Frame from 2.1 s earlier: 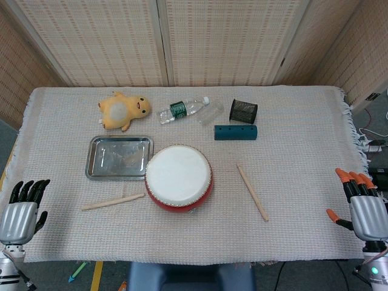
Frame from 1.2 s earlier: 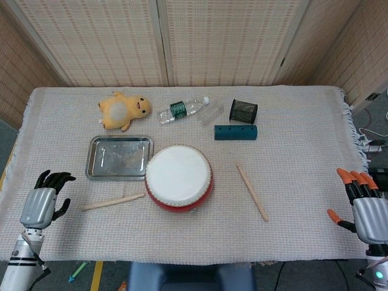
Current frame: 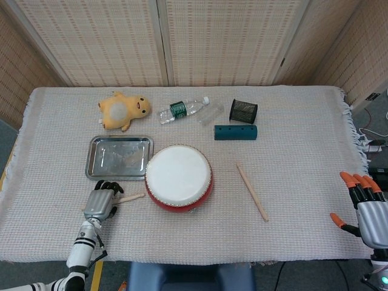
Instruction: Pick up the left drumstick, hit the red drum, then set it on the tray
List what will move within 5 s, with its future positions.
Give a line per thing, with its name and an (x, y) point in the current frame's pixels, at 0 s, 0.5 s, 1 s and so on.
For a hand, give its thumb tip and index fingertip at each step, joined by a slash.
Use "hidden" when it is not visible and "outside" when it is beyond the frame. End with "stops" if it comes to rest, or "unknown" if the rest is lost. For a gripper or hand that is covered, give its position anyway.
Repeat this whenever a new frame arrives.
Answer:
wooden drumstick: (113, 202) (114, 205) (114, 206) (114, 206) (114, 205) (115, 204) (111, 200) (105, 198) (98, 199) (94, 196) (103, 196)
left robot hand: (116, 208)/(123, 192) (117, 213)/(124, 200) (122, 213)/(129, 203) (125, 210)/(130, 203) (125, 210)/(129, 205) (124, 210)/(128, 203) (117, 204)/(122, 192) (106, 202)/(114, 191) (101, 201)/(112, 193) (102, 196)/(111, 190) (109, 196)/(117, 190)

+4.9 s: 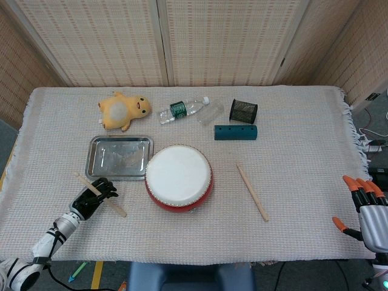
wooden drumstick: (101, 195) (109, 199) (112, 202) (115, 207) (116, 211) (118, 214) (121, 216) (121, 212) (122, 200) (134, 180) (144, 169)
left robot hand: (105, 195)/(115, 189) (121, 202)/(124, 193) (126, 209)/(128, 201) (131, 217)/(130, 208) (135, 222)/(131, 212) (139, 229)/(132, 217) (141, 231)/(134, 221) (137, 225)/(131, 219) (131, 209)/(127, 203) (126, 185)/(128, 176) (132, 174)/(137, 164)
right robot hand: (333, 218)/(344, 176) (335, 219)/(347, 177) (336, 219)/(347, 177) (336, 218)/(347, 177) (337, 218)/(348, 177) (337, 218)/(349, 176) (337, 218)/(349, 177) (337, 218)/(349, 177) (337, 216)/(349, 176) (336, 213)/(348, 172) (338, 213)/(351, 171)

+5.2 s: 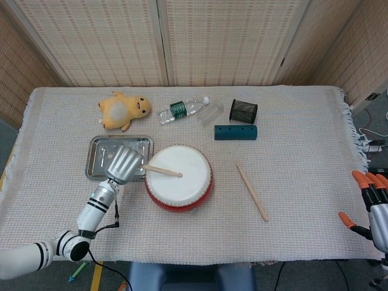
wooden drumstick: (149, 168) (152, 170) (151, 173) (150, 174) (147, 176) (145, 172) (144, 171) (144, 167) (144, 165) (144, 168) (115, 147)
left robot hand: (137, 173)/(142, 162) (138, 174)/(144, 164) (138, 176)/(143, 166) (135, 176)/(141, 166) (133, 176)/(139, 167) (131, 174)/(137, 164) (130, 174)/(136, 164) (129, 174)/(135, 161) (129, 173)/(136, 159) (129, 172)/(135, 161) (104, 158)/(108, 144)

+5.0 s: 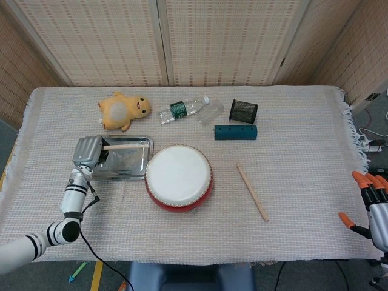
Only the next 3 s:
wooden drumstick: (115, 147) (112, 143) (120, 148) (123, 149) (124, 156) (125, 167) (125, 167)
left robot hand: (104, 158)/(108, 144) (100, 153)/(103, 141) (109, 155)/(114, 137) (113, 155)/(119, 130) (113, 155)/(118, 127) (105, 157)/(108, 125) (81, 162)/(81, 130)

